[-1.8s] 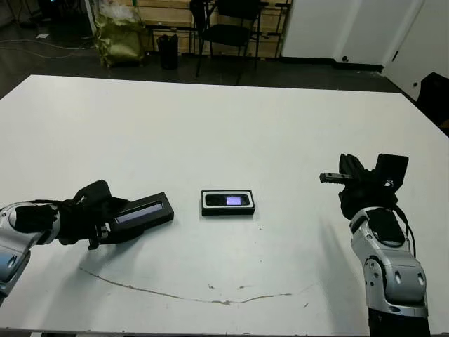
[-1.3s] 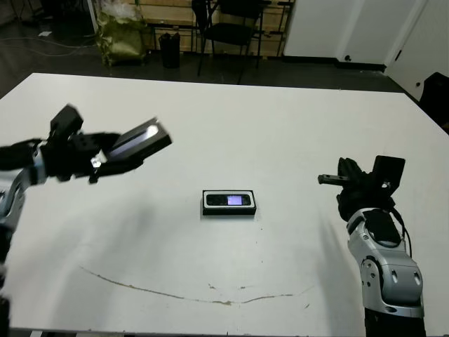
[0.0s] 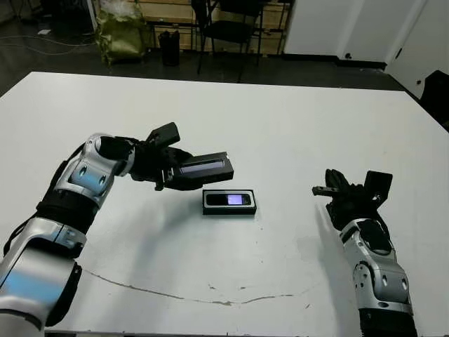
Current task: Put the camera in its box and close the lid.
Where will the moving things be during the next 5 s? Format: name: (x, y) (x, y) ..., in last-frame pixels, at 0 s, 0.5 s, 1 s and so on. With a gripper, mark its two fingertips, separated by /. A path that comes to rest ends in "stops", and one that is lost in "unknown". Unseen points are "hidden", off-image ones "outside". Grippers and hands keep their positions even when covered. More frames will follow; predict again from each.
black box lid with window: (204, 169) (213, 185) (216, 192) (221, 192) (225, 192) (227, 192) (230, 192) stops
left gripper: (202, 185)/(194, 157) (209, 201)/(203, 173) (213, 208)/(207, 180) (217, 207)/(212, 179) (221, 208)/(216, 179) (223, 208)/(218, 179) (225, 207)/(221, 179) stops

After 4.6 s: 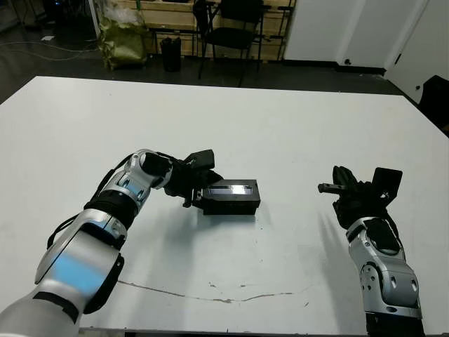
left gripper: (227, 209)/(224, 179) (226, 209)/(223, 179) (224, 209)/(222, 179) (219, 213)/(219, 181) (214, 215)/(210, 183) (210, 218)/(202, 185) (208, 219)/(201, 190) (212, 216)/(202, 186) (210, 212)/(201, 185) (211, 215)/(202, 186) (215, 215)/(205, 186)

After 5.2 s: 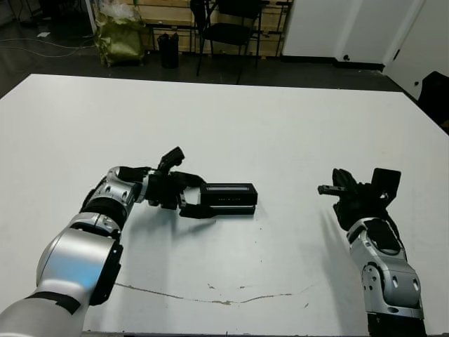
black box lid with window: (229, 194) (229, 194) (229, 194) (229, 194) (229, 194) (228, 191) (228, 187) (228, 182) (227, 173) (227, 164) (224, 167)
left gripper: (216, 213)/(207, 185) (215, 210)/(207, 185) (218, 208)/(208, 185) (221, 208)/(210, 185) (224, 208)/(212, 185) (223, 203)/(211, 184) (222, 199)/(211, 183) (221, 193)/(210, 178) (219, 185)/(209, 166) (217, 177)/(207, 154) (214, 180)/(204, 156)

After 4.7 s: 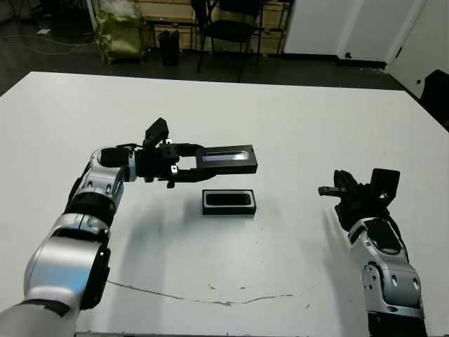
black box lid with window: (227, 160) (223, 171) (220, 180) (219, 186) (225, 191) (229, 191) (224, 191) (224, 190) (228, 191) stops
left gripper: (216, 173)/(207, 149) (212, 184)/(203, 161) (209, 192)/(200, 169) (209, 196)/(200, 174) (213, 201)/(206, 177) (216, 202)/(210, 177) (211, 202)/(205, 176) (210, 202)/(204, 176) (215, 202)/(209, 176) stops

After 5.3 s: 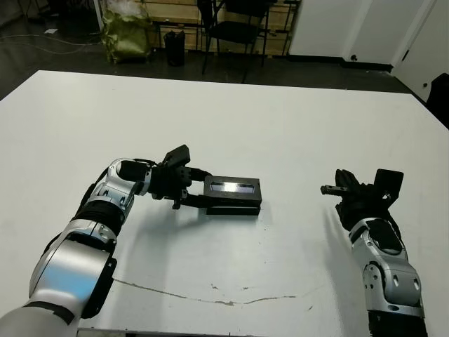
black box lid with window: (232, 191) (234, 191) (250, 188) (262, 184) (256, 176) (245, 171) (237, 175) (236, 181) (237, 186) stops
left gripper: (219, 202)/(213, 176) (220, 201)/(214, 176) (236, 199)/(229, 172) (248, 195)/(240, 167) (242, 189)/(234, 159) (232, 184)/(226, 153) (226, 185)/(219, 154) (225, 189)/(218, 159) (225, 194)/(218, 164) (225, 197)/(217, 167) (225, 199)/(216, 169)

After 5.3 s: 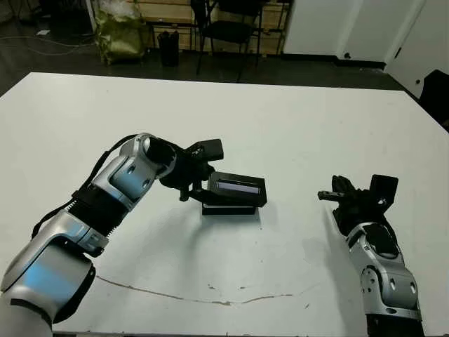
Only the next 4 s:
black box lid with window: (237, 190) (235, 193) (233, 195) (230, 197) (228, 198) stops
left gripper: (225, 201)/(215, 171) (223, 204)/(213, 174) (221, 207)/(210, 177) (219, 209)/(207, 179) (216, 210)/(204, 180) (197, 214)/(190, 176) (187, 216)/(177, 176) (164, 140)/(129, 121) (172, 175)/(163, 126)
right gripper: (318, 195)/(339, 176) (318, 194)/(339, 174) (318, 194)/(339, 174) (318, 193)/(339, 173) (318, 194)/(339, 173) (320, 195)/(341, 176) (321, 196)/(341, 177) (317, 194)/(337, 173) (298, 183)/(311, 158)

